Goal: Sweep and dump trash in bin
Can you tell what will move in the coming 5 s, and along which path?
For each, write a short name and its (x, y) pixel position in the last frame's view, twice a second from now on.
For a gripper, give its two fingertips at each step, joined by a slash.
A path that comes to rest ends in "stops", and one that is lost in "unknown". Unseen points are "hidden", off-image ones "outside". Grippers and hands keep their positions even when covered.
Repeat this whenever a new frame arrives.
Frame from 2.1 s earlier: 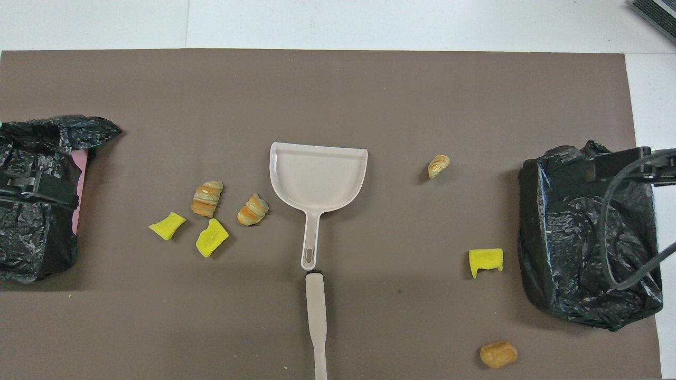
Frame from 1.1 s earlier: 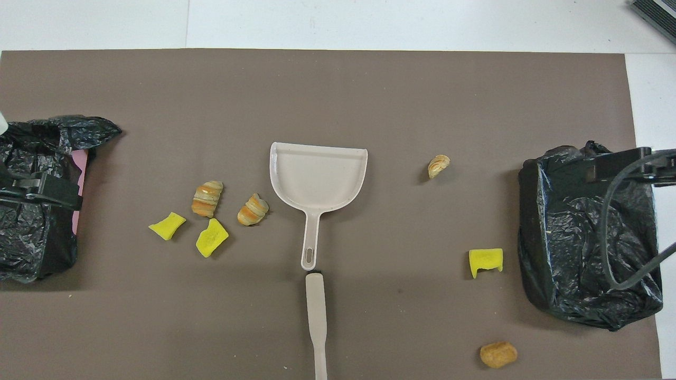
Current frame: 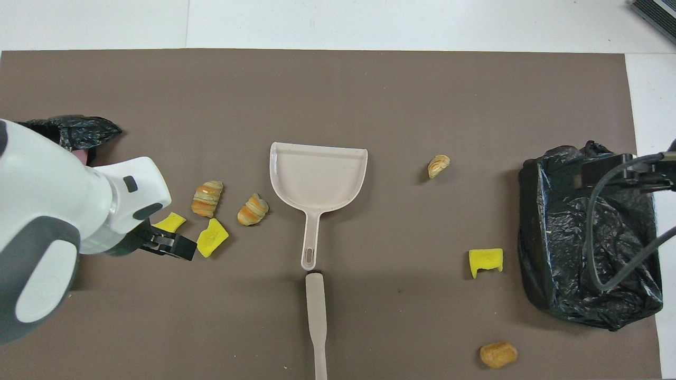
beige dustpan: (317, 190) (317, 190) (317, 190) (317, 190) (317, 190) (317, 188) (323, 182) (358, 164) (355, 173) (365, 188) (361, 201)
beige hand brush: (318, 334) (318, 334) (318, 334) hidden hidden hidden hidden (314, 334) (265, 300) (181, 257) (132, 243)
robot's left gripper: (187, 253)/(137, 240) (245, 288)/(202, 272) (293, 321)/(253, 306) (332, 356)/(293, 344) (336, 359)/(296, 350) (338, 363)/(299, 355) (334, 365)/(305, 360) (319, 365)/(308, 363) (277, 325)/(265, 327) (184, 275)/(172, 277) (124, 265)/(112, 268)
robot's right gripper: (638, 185)/(576, 183) (543, 179)/(485, 178) (407, 194)/(359, 188) (355, 209)/(311, 207) (328, 221)/(288, 221) (326, 227)/(297, 227) (323, 224)/(309, 222) (386, 201)/(373, 206) (402, 195)/(394, 206) (416, 193)/(412, 206) (405, 195)/(404, 208)

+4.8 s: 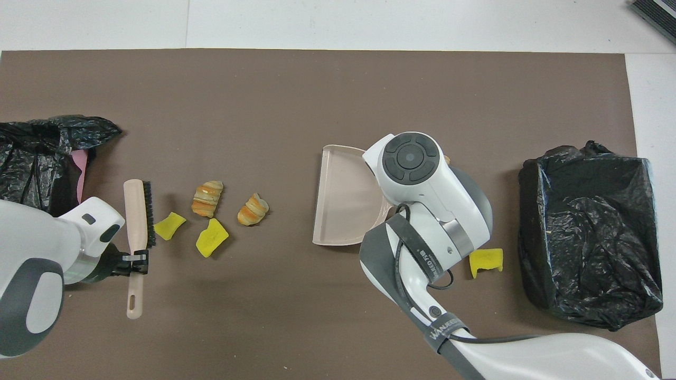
beige hand brush: (136, 243) (127, 244) (169, 247) (211, 238) (268, 239) (318, 251) (287, 260) (256, 285) (241, 305) (272, 278) (314, 268)
striped croissant piece: (207, 197) (207, 197) (209, 197) (228, 194) (286, 197) (353, 196) (356, 191) (357, 188) (357, 188) (357, 188) (353, 181)
striped croissant piece: (252, 210) (252, 210) (253, 210) (263, 211) (308, 223) (366, 222) (368, 218) (369, 216) (369, 216) (369, 216) (370, 204)
yellow sponge piece: (167, 226) (167, 226) (194, 225) (235, 224) (286, 234) (347, 240) (349, 236) (350, 234) (350, 234) (350, 234) (363, 227)
yellow sponge piece: (211, 237) (211, 237) (214, 238) (239, 244) hidden hidden hidden hidden (262, 250) (285, 230) (332, 226)
robot's left gripper: (143, 268)/(131, 270) (130, 266)/(118, 268) (179, 268)/(167, 272) (221, 255)/(210, 258) (272, 259)/(261, 260) (339, 270)/(328, 271) (305, 270)/(293, 272) (267, 299)/(255, 304) (251, 319)/(240, 327) (284, 296)/(274, 302) (322, 291)/(310, 291)

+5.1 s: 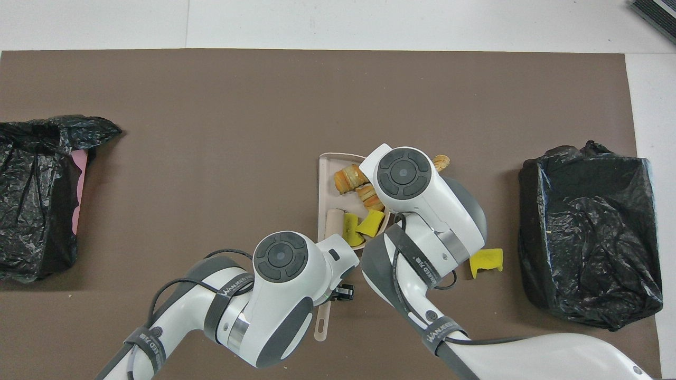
beige dustpan: (362, 203) (382, 190) (405, 179) (473, 171) (571, 195) (627, 220) (661, 239) (674, 247) (675, 236) (671, 217) (661, 214)
beige hand brush: (328, 271) (309, 260) (288, 275) (306, 311) stops
striped croissant piece: (351, 177) (370, 163) (392, 151) (461, 142) (548, 164) (601, 192) (603, 213) (581, 213) (576, 198) stops
striped croissant piece: (371, 197) (390, 182) (413, 171) (482, 165) (576, 188) (633, 211) (623, 237) (580, 262) (567, 275) stops
yellow sponge piece: (371, 223) (388, 211) (412, 200) (482, 198) (581, 222) (638, 248) (658, 266) (655, 273) (651, 263) (639, 242) (627, 231)
yellow sponge piece: (352, 229) (361, 218) (383, 209) (449, 206) (544, 233) (601, 260) (613, 277) (596, 289) (586, 297) stops
robot's left gripper: (331, 294)/(320, 293) (306, 278)/(295, 278) (297, 297)/(285, 299) (315, 333)/(304, 336) (318, 331)/(297, 336) (301, 273)/(261, 287) (241, 214)/(199, 222) (176, 176)/(131, 176) (119, 164)/(68, 164) (91, 169)/(36, 173) (90, 173)/(34, 175)
robot's right gripper: (406, 196)/(406, 209) (426, 187)/(425, 200) (456, 172)/(455, 186) (534, 169)/(533, 184) (646, 189)/(647, 206) outside outside outside outside outside outside

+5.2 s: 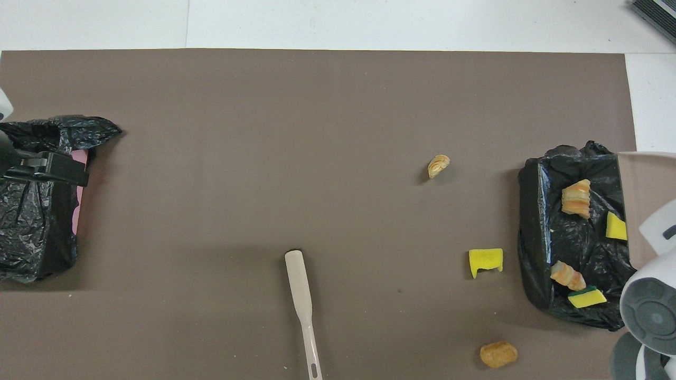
beige dustpan: (657, 212) (606, 182) (533, 155) (419, 154) (339, 154) (311, 151) (301, 154) stops
robot's left gripper: (80, 178)/(21, 176) (76, 182)/(16, 176) (72, 183)/(12, 178) (71, 183)/(12, 178) (71, 183)/(11, 178) (71, 183)/(11, 178) (71, 183)/(11, 178) (71, 183)/(11, 178) (67, 182)/(7, 177) (107, 186)/(48, 175) (197, 183)/(148, 166)
robot's right gripper: outside outside (602, 183)/(591, 198) (445, 200)/(430, 207) (352, 191)/(337, 193) (312, 186)/(299, 186) (310, 181)/(290, 180) (333, 182)/(291, 181) (352, 252)/(302, 255) (352, 327)/(305, 334) (333, 342)/(292, 352)

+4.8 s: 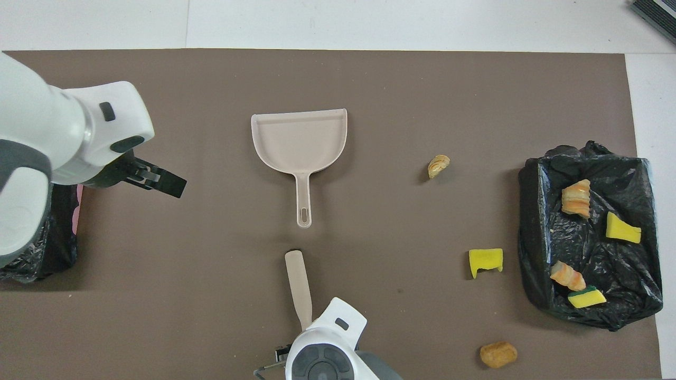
beige dustpan: (300, 154) (300, 154) (300, 154) (300, 154) (300, 154) (303, 156) (290, 132) (267, 141) (265, 181) (274, 236) (287, 256)
beige hand brush: (303, 312) (303, 312) (303, 312) (303, 312) (343, 316) (425, 324) (479, 346) (498, 371) (496, 379) (484, 379) (473, 378)
robot's left gripper: (172, 187)/(120, 169) (237, 176)/(192, 160) (285, 173)/(243, 163) (304, 183)/(263, 179) (313, 191)/(277, 190) (304, 197)/(292, 196) (283, 180)/(270, 177) (225, 178)/(214, 169) (203, 202)/(199, 188) (209, 238)/(209, 224) (226, 262)/(227, 248)
robot's right gripper: (339, 339)/(296, 348) (331, 344)/(293, 353) (324, 351)/(300, 356) (317, 353)/(306, 355) (353, 369)/(340, 370) (429, 376)/(415, 374) outside outside outside outside outside

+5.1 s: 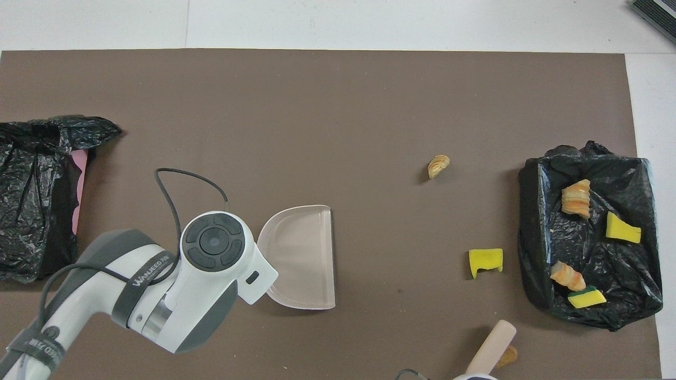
beige hand brush: (470, 378) (472, 364) (478, 375) (482, 379) (487, 379) (493, 379) (501, 379) (507, 379) (511, 376) (506, 367) (495, 360)
robot's left gripper: (232, 264)/(232, 250) (246, 263)/(246, 250) (245, 263)/(244, 249) stops

